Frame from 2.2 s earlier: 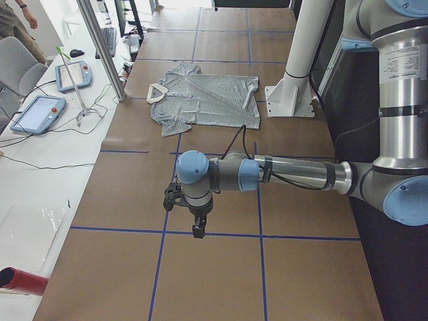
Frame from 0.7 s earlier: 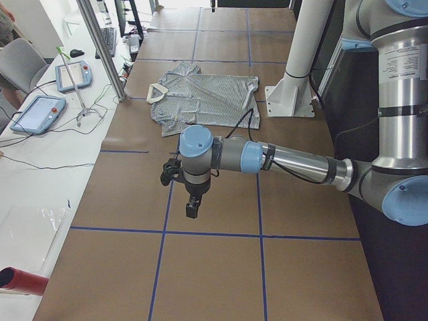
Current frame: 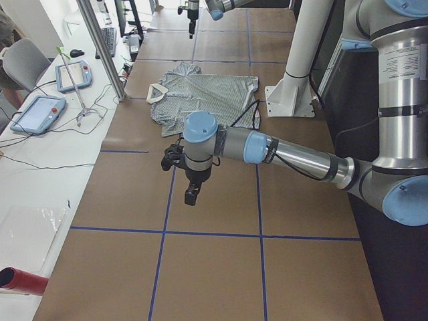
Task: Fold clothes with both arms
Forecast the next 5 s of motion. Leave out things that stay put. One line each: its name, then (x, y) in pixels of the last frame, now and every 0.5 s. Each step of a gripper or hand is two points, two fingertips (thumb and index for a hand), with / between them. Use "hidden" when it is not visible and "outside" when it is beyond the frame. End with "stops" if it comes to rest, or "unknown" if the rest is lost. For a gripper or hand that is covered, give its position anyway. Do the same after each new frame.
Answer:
robot's left gripper: (192, 203)/(202, 182) (192, 200)/(202, 179) (192, 197)/(202, 176) (192, 196)/(202, 175) (192, 196)/(202, 175) (192, 195)/(202, 175) (192, 194)/(202, 174) (193, 193)/(203, 172) (193, 193)/(204, 172) (193, 192)/(203, 172) (176, 189)/(188, 170)
robot's right gripper: (192, 41)/(194, 37) (180, 60)/(184, 55) (178, 64)/(182, 60) (178, 66)/(182, 62) (179, 67)/(183, 63) (181, 66)/(183, 65) (182, 65)/(182, 65) (182, 67)/(182, 67) (179, 77)/(179, 77) (173, 79)/(173, 79) (169, 77)/(174, 75)

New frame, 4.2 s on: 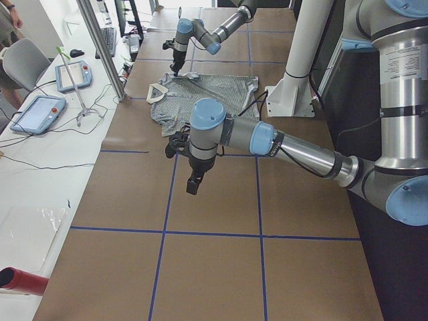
robot's left gripper: (193, 193)/(204, 172) (192, 191)/(202, 171) (163, 185)/(174, 166) (158, 153)/(161, 136) (160, 137)/(162, 124) (161, 134)/(163, 125) (163, 136)/(164, 128) (161, 137)/(163, 131) (161, 138)/(163, 131) (162, 138)/(163, 132) (163, 132)/(163, 131)
robot's right gripper: (176, 78)/(177, 78) (172, 79)/(173, 79) (170, 74)/(177, 71) (182, 61)/(190, 57) (193, 56)/(200, 52) stops

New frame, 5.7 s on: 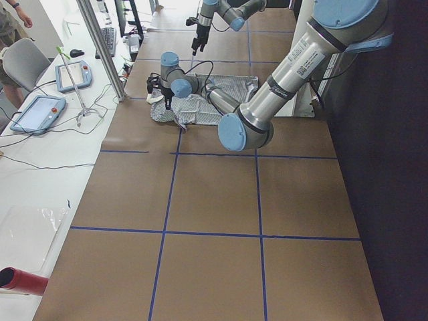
person's hand: (25, 25)/(28, 28) (21, 26)/(25, 29) (18, 26)/(22, 29) (11, 28)/(15, 30) (6, 29)/(11, 31) (13, 28)/(17, 31) (15, 28)/(19, 31) stops
robot's left gripper: (168, 110)/(168, 109) (167, 107)/(167, 107) (166, 107)/(166, 106) (168, 106)/(168, 105) (170, 105)/(170, 97) (189, 105)/(190, 95) (194, 107)/(195, 96) stops
robot's right gripper: (195, 57)/(202, 54) (195, 57)/(202, 54) (195, 58)/(202, 54) (195, 58)/(202, 54) (196, 58)/(203, 54) (217, 65)/(224, 62) (245, 77)/(252, 72) (255, 80)/(262, 75) (256, 81)/(261, 76) stops

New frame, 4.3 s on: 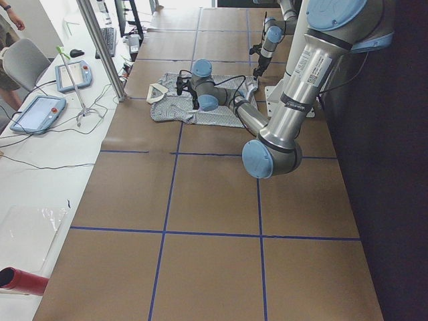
robot's left gripper: (195, 108)/(195, 97) (195, 109)/(195, 97) (194, 109)/(195, 97) (195, 110)/(195, 98) (220, 115)/(218, 104) (244, 126)/(241, 116) (253, 130)/(251, 122) (256, 131)/(254, 123) (257, 130)/(255, 124) (256, 125)/(256, 125) (263, 116)/(263, 116)
robot's right gripper: (256, 81)/(261, 77) (256, 81)/(260, 77) (258, 79)/(258, 79) (258, 77)/(258, 77) (258, 75)/(258, 75) (258, 75)/(258, 75) (258, 75)/(258, 75) (258, 75)/(258, 75) (258, 74)/(258, 74) (258, 73)/(258, 73) (260, 68)/(260, 68)

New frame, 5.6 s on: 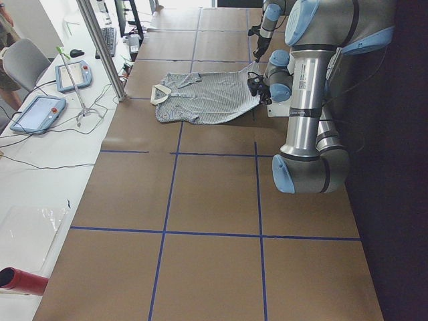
striped polo shirt: (206, 96) (198, 98) (191, 99) (188, 99) (185, 99) stops
person's hand: (9, 23)/(13, 26) outside outside outside outside (1, 13)/(4, 15) (1, 14)/(5, 16) (1, 15)/(5, 17) (9, 19)/(13, 21) (17, 24)/(21, 26) (16, 26)/(20, 28)
robot's left gripper: (261, 104)/(261, 104) (226, 101)/(226, 101) (197, 105)/(197, 105) (177, 111)/(177, 111) (165, 109)/(165, 109) (162, 105)/(162, 105) (161, 112)/(161, 112) (158, 114)/(158, 114) (158, 118)/(158, 118) (158, 119)/(158, 114) (162, 113)/(162, 107)
robot's right gripper: (258, 63)/(258, 63) (237, 58)/(237, 58) (208, 61)/(208, 61) (186, 65)/(186, 65) (175, 64)/(175, 64) (174, 62)/(174, 62) (173, 63)/(173, 63) (173, 67)/(173, 67) (173, 70)/(173, 70) (171, 70)/(174, 69) (179, 65)/(185, 63)

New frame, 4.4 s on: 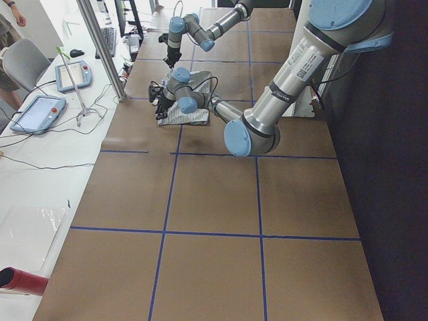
striped polo shirt: (183, 98) (183, 98) (183, 98) (183, 98) (183, 98) (183, 98) (183, 98) (195, 94) (214, 90) (225, 88) (226, 88)
robot's left gripper: (158, 119)/(158, 115) (162, 113)/(162, 107) (165, 114)/(164, 107) (169, 112)/(168, 105) (169, 111)/(169, 104) (169, 112)/(169, 104) (170, 111)/(169, 104) (174, 107)/(173, 99) (189, 105)/(188, 97) (208, 105)/(207, 96) (225, 113)/(223, 105)
robot's right gripper: (172, 70)/(174, 69) (176, 66)/(182, 63) (200, 66)/(208, 63) (205, 72)/(212, 69) (204, 76)/(211, 72) (206, 77)/(212, 74) (209, 75)/(209, 75) (224, 72)/(224, 71) (253, 67)/(253, 67) (265, 69)/(267, 66) (252, 63)/(259, 58)

